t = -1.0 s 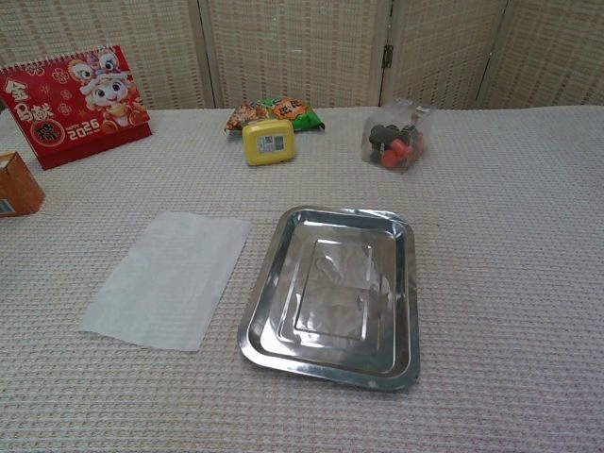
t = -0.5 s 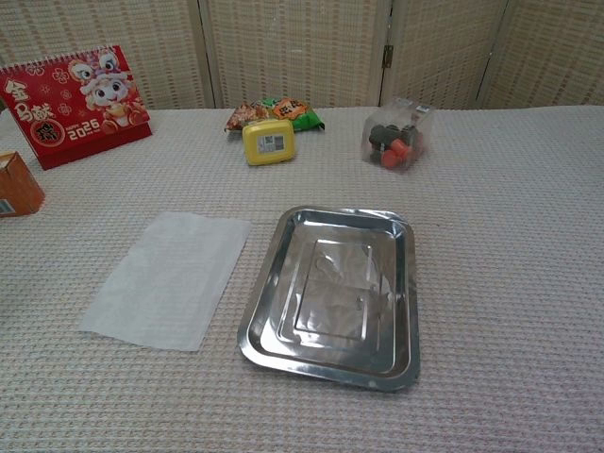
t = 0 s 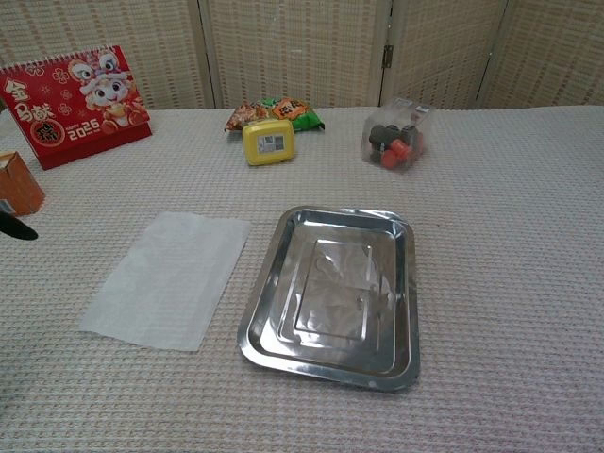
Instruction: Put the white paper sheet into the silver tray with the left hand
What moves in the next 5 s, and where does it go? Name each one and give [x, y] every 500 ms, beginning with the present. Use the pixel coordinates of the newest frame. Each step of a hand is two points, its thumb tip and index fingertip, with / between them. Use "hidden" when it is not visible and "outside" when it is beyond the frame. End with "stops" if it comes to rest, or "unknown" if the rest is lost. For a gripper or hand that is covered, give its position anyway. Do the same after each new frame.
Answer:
white paper sheet: [169, 281] [169, 281] [169, 281] [169, 281] [169, 281] [172, 277] [176, 265] [171, 223] [202, 186] [272, 247] [325, 291]
left robot hand: [0, 316]/[37, 237] [60, 367]/[102, 300] [99, 356]/[136, 305] [111, 352]/[144, 306] [122, 339]/[148, 307] [127, 328]/[132, 311] [126, 305]/[121, 297] [116, 235]/[105, 232] [149, 196]/[136, 193] [224, 267]/[215, 262] [286, 326]/[280, 321]

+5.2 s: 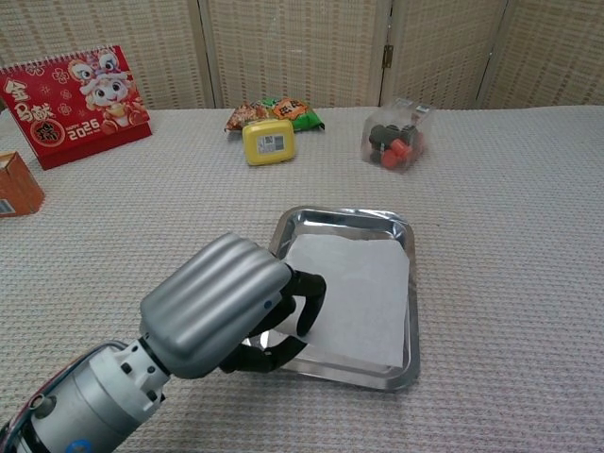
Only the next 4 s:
white paper sheet: [340, 298] [332, 292] stops
left robot hand: [306, 341]/[301, 335] [301, 337]/[297, 332] [306, 346]/[333, 292] [314, 356]/[371, 253] [319, 358]/[385, 243] [314, 355]/[385, 242] [308, 359]/[369, 255] [309, 354]/[374, 233] [234, 306]/[297, 167]

